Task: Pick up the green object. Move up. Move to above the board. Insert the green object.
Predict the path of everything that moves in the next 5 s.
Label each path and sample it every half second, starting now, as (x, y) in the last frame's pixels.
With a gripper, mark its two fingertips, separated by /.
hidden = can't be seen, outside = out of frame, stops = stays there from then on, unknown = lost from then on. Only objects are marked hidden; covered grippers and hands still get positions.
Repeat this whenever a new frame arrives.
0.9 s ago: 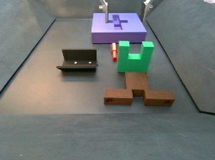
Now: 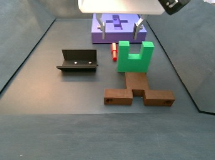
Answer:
green U-shaped block: (134, 58) (134, 58) (134, 58) (135, 58) (135, 58) (136, 58) (136, 58) (142, 32) (148, 8) hidden hidden
gripper: (104, 37)/(132, 37) (107, 43)/(134, 44) (109, 49)/(135, 50) (115, 51)/(132, 51) (119, 50)/(131, 51) (118, 50)/(130, 50) (118, 50)/(130, 50) (119, 36)/(132, 36) outside outside outside

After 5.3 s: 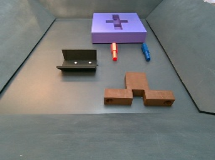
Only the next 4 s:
green U-shaped block: hidden hidden hidden (120, 8) (119, 9) (117, 9) (115, 10) (117, 11) (118, 11)
gripper: outside outside outside (108, 1)/(117, 1) (104, 3)/(112, 3) (107, 3)/(115, 3) (102, 3)/(110, 3) (105, 4)/(113, 4) (106, 6)/(114, 6)

